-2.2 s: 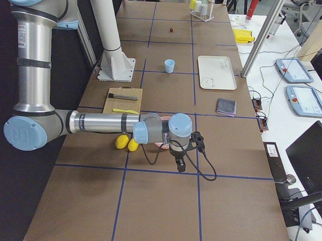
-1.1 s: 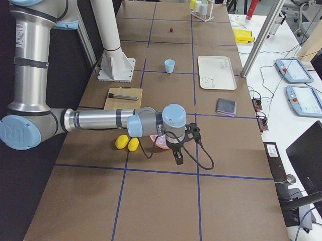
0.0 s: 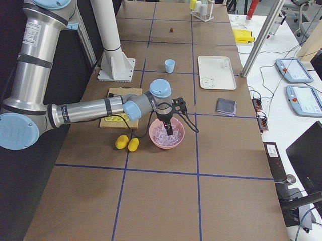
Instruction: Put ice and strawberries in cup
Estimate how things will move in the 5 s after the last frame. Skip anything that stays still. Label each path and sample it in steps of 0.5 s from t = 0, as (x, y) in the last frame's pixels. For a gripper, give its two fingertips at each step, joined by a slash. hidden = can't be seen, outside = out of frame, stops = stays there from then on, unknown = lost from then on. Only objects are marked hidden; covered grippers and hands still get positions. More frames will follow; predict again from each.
first clear ice cube: (165, 138) (165, 138) (165, 138) (165, 138) (165, 137) (165, 135) (167, 131) (170, 119) (171, 95) (172, 72) (172, 56)
left black gripper: (168, 135)/(173, 134) (165, 138)/(169, 137) (164, 139)/(168, 139) (163, 140)/(167, 140) (163, 138)/(167, 138) (163, 137)/(167, 136) (165, 132)/(169, 131) (168, 120)/(172, 119) (169, 96)/(173, 96) (171, 73)/(173, 72) (171, 57)/(173, 57)

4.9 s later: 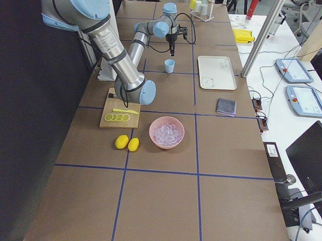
first clear ice cube: (173, 55) (170, 59) (169, 61) hidden hidden hidden hidden hidden hidden hidden hidden
left black gripper: (172, 56)/(174, 56) (169, 59)/(171, 59) (169, 62)/(171, 62) (171, 62)/(173, 61) (173, 64)/(175, 63) (176, 80)/(180, 79) (180, 96)/(184, 94) (183, 112)/(189, 110) (181, 122)/(186, 120) (179, 131)/(184, 130) (176, 136)/(181, 135)

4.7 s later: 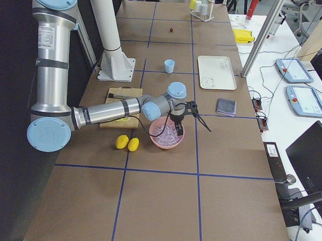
second clear ice cube: (173, 136) (173, 136) (173, 136) (173, 133) (173, 128) (177, 112) (175, 92) (173, 71) (171, 50) (171, 52) (171, 55)
left black gripper: (178, 136)/(183, 135) (175, 136)/(179, 135) (172, 137)/(176, 136) (171, 135)/(175, 134) (171, 129)/(176, 128) (175, 113)/(179, 112) (173, 92)/(177, 92) (171, 71)/(174, 71) (170, 51)/(172, 51) (170, 53)/(172, 53) (170, 56)/(172, 56)

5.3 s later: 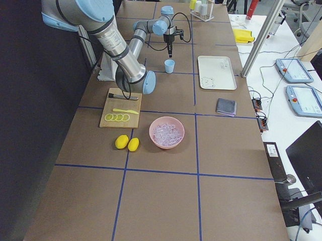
left black gripper: (170, 57)/(172, 57) (169, 59)/(172, 59) (169, 60)/(172, 60) (171, 67)/(174, 66) (175, 78)/(179, 77) (179, 90)/(183, 87) (175, 108)/(180, 105) (169, 128)/(174, 126) (169, 132)/(174, 130) stops

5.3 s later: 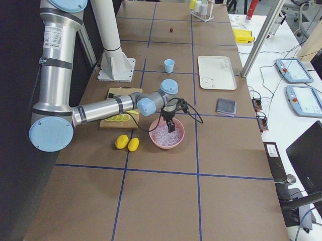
third clear ice cube: (170, 131) (170, 131) (170, 131) (169, 129) (168, 124) (172, 113) (176, 101) (179, 89) (174, 65) (170, 51) (169, 54)
left black gripper: (169, 133)/(174, 131) (169, 132)/(174, 130) (169, 131)/(174, 129) (168, 129)/(173, 127) (167, 124)/(172, 123) (172, 113)/(177, 111) (177, 102)/(181, 100) (181, 90)/(185, 87) (175, 65)/(178, 64) (171, 51)/(173, 51) (170, 54)/(172, 54)

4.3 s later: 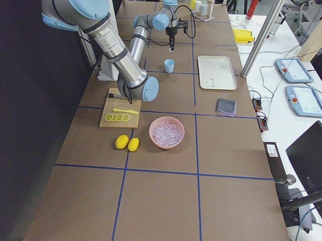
third clear ice cube: (171, 50) (169, 53) (168, 56) (167, 58) hidden hidden hidden hidden hidden hidden hidden
left black gripper: (172, 50)/(174, 50) (170, 53)/(172, 53) (169, 56)/(171, 55) (168, 58)/(170, 58) (168, 59)/(170, 58) (169, 60)/(171, 59) (177, 66)/(180, 65) (188, 74)/(192, 72) (200, 83)/(204, 79) (198, 115)/(204, 113) (189, 147)/(196, 145)

